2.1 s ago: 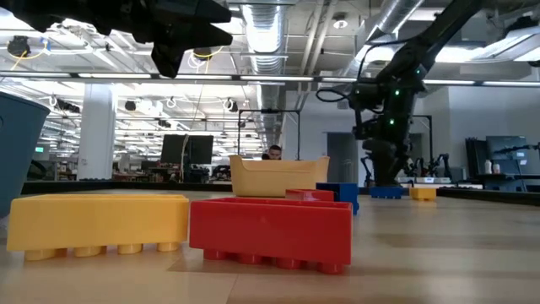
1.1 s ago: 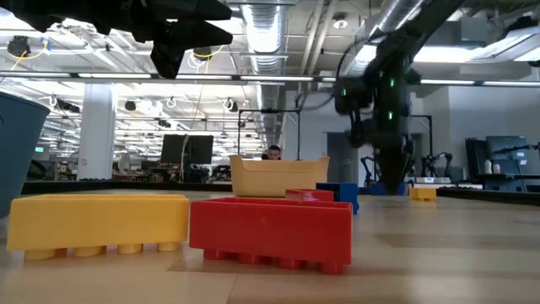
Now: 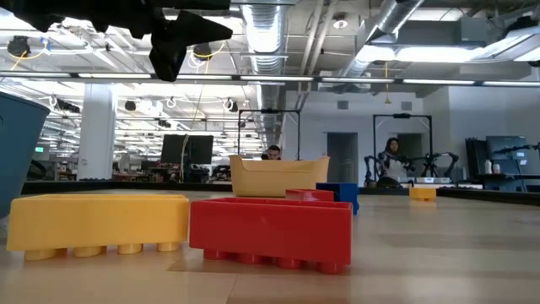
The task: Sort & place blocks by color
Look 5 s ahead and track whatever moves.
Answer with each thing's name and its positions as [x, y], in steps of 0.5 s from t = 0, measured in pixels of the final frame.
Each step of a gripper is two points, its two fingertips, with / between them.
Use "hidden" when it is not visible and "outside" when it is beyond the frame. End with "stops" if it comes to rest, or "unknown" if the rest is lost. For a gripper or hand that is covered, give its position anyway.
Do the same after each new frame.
robot's left gripper: [232, 30]/[230, 7] [225, 21]/outside [227, 17]/outside outside outside outside outside outside outside outside outside
robot's right gripper: outside outside outside outside outside outside outside outside outside outside outside/[285, 2]

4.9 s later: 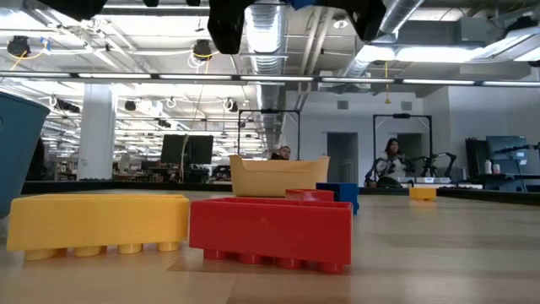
blue toy brick: [300, 1] [251, 22] [10, 35] hidden hidden hidden hidden hidden hidden hidden hidden
red toy brick: [271, 234] [271, 234] [271, 234] [271, 234] [271, 234] [271, 234] [271, 234] [271, 234] [271, 234] [274, 231] [281, 222]
robot's left gripper: outside [272, 8]/outside [34, 55]/[6, 30] [66, 62]/outside outside outside outside outside outside outside outside
robot's right gripper: outside outside/[303, 21] outside outside outside/[304, 1] [293, 21]/[300, 51] outside/[262, 56] [264, 110]/[272, 140] [242, 122]/[262, 154] [260, 195]/[281, 207] [291, 240]/[299, 232]

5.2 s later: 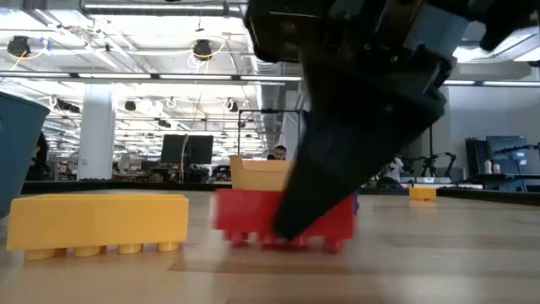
yellow toy brick: [99, 225] [99, 225] [99, 225] [99, 225] [99, 225] [99, 225] [110, 220] [213, 117] [260, 121] [276, 158] hidden
robot's left gripper: outside outside outside outside [169, 38]/outside [154, 159]/[99, 136] [142, 221]/[102, 238] [216, 117]/[209, 118] [301, 109]/[304, 106] [272, 129]/[290, 121] [260, 0]/outside
robot's right gripper: [299, 222]/[303, 221] outside/[448, 16] outside outside outside/[523, 66] outside/[515, 61] [523, 30]/[501, 56] outside/[468, 29] outside outside [376, 63]/[391, 59]

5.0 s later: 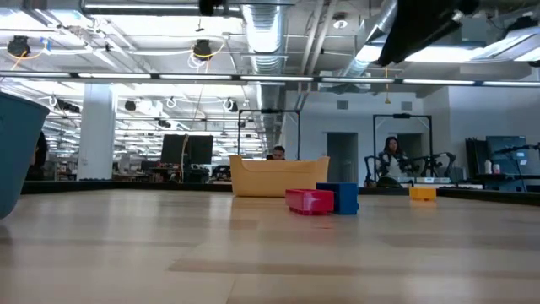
red toy brick: [310, 202] [310, 202] [310, 202] [310, 202] [310, 202] [310, 202] [301, 201] [279, 198] [256, 150] hidden hidden
robot's left gripper: [260, 0]/outside outside outside outside outside outside outside outside outside outside outside
robot's right gripper: [376, 63]/[391, 59] [332, 93]/[342, 93] [306, 119]/[319, 129] [326, 131]/[343, 143] [328, 174]/[348, 178] [332, 174]/[352, 176] [295, 153]/[318, 161] [291, 204]/[316, 207] [285, 170]/[287, 171] [435, 35]/[429, 44] outside

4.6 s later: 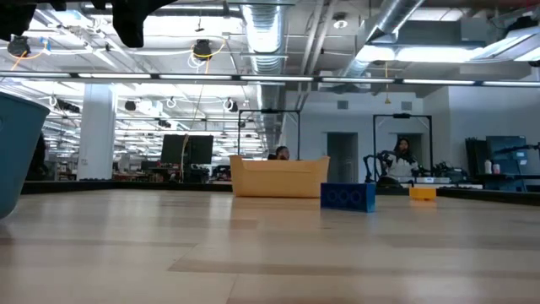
blue toy brick: [348, 197] [348, 197] [348, 197] [348, 197] [348, 197] [347, 197] [338, 171] [330, 144] hidden hidden hidden
robot's left gripper: outside outside outside [271, 19]/outside [347, 118]/[350, 115] [340, 188]/[341, 194] [337, 193]/[338, 196] [268, 90]/[266, 90] outside outside outside

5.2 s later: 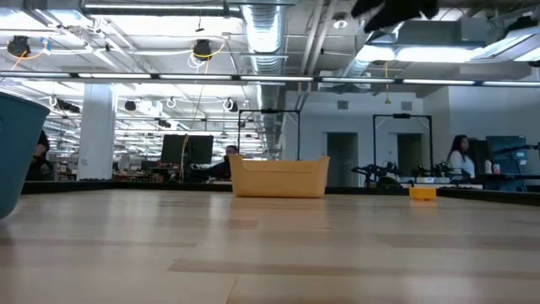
yellow toy brick: [423, 194] [423, 194] [423, 194] [423, 194] [423, 194] [423, 193] [379, 148] [323, 132] hidden hidden hidden
robot's right gripper: [354, 12]/[367, 28] [379, 94]/[397, 98] [388, 135]/[408, 137] [411, 168]/[436, 169] [410, 180]/[437, 182] [410, 203]/[432, 203] [367, 143]/[376, 148] [314, 129]/[322, 135] [289, 136]/[306, 148] [339, 73]/[346, 86] [424, 35]/[423, 57]

